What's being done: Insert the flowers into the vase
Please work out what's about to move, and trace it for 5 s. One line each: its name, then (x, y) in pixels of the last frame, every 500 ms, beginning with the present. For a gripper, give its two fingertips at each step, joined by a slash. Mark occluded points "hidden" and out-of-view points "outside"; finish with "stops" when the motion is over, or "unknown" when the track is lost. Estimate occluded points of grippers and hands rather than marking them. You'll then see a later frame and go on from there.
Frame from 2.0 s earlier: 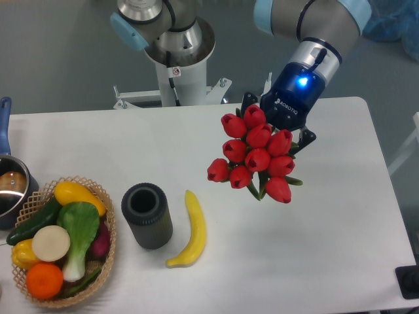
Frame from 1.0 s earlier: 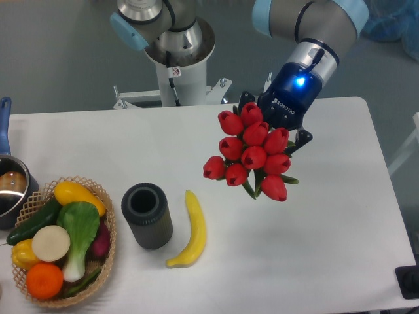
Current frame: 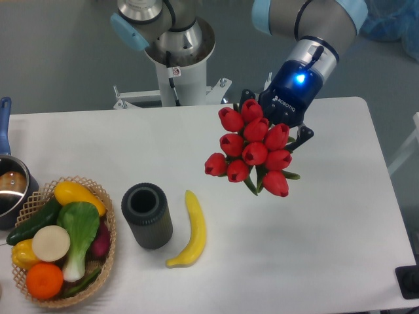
red tulip bouquet: (254, 149) (252, 145) (244, 138) (230, 125) (219, 127) (204, 130) (178, 130) (153, 132) (134, 137) (132, 144) (131, 153)
gripper: (258, 168)/(236, 153) (257, 166)/(235, 151) (253, 164)/(230, 148) (237, 158)/(215, 141) (222, 157)/(202, 138) (214, 164)/(195, 144) (182, 171)/(165, 150) (159, 166)/(145, 145) (134, 172)/(121, 149) (131, 176)/(120, 154) (132, 180)/(121, 158)

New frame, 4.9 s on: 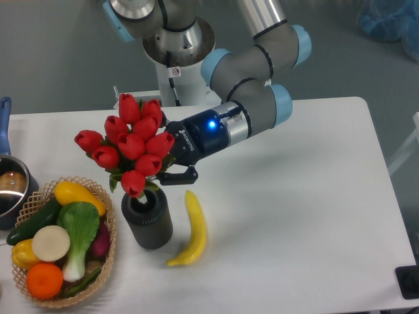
red tulip bouquet: (130, 149) (136, 167) (138, 175) (139, 179) (139, 182) (139, 184) (140, 185) (141, 186) (144, 188) (144, 189) (136, 195)
gripper: (132, 179)/(121, 157) (138, 193)/(126, 172) (139, 197)/(128, 177) (141, 200)/(129, 181) (141, 203)/(130, 185) (142, 205)/(131, 187) (144, 208)/(132, 189) (146, 210)/(132, 187) (151, 212)/(132, 182) (152, 212)/(133, 181) (155, 214)/(133, 179)

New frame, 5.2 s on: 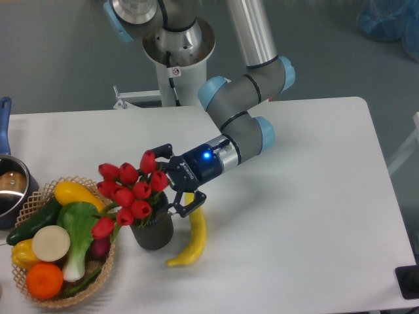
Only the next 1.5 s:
gripper: (156, 214)/(133, 178) (173, 213)/(149, 179) (191, 199)/(164, 169) (249, 179)/(216, 156)

